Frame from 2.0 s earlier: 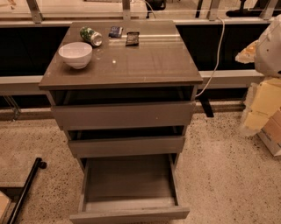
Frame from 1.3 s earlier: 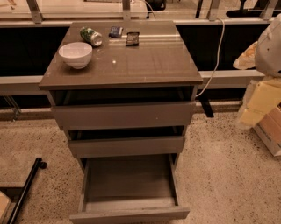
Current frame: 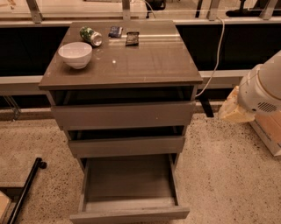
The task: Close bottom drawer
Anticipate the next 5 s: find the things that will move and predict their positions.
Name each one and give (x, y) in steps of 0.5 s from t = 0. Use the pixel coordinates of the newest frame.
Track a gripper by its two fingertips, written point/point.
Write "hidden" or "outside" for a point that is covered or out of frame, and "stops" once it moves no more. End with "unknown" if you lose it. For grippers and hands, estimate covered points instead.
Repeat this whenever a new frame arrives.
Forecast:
robot gripper with yellow fingers: (219, 114)/(220, 118) (211, 123)/(212, 127) (200, 132)/(202, 137) (192, 140)/(193, 145) (183, 152)/(184, 156) (175, 162)/(176, 166) (173, 164)/(173, 168) (170, 172)/(171, 175) (168, 179)/(169, 182) (166, 185)/(167, 188) (164, 195)/(165, 198)

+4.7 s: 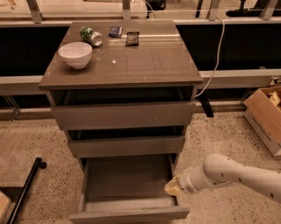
grey wooden drawer: (130, 188) (130, 188) (129, 186) (129, 183) (129, 180) (129, 180) (129, 180) (129, 167) (129, 162) (129, 162) (129, 158)
robot gripper with yellow fingers: (165, 188)/(166, 191) (163, 199)/(164, 202) (162, 207)/(164, 210) (163, 213)/(164, 216) (163, 220)/(164, 222) (161, 215)/(163, 218) (160, 209)/(162, 213) (158, 194)/(160, 198) (157, 188)/(159, 191) (157, 181)/(160, 185) (159, 177)/(161, 181)

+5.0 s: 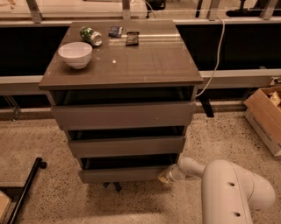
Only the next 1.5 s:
robot gripper with yellow fingers: (159, 177)/(161, 181) (158, 178)/(160, 181) (161, 175)/(158, 185) (164, 169)/(154, 190)

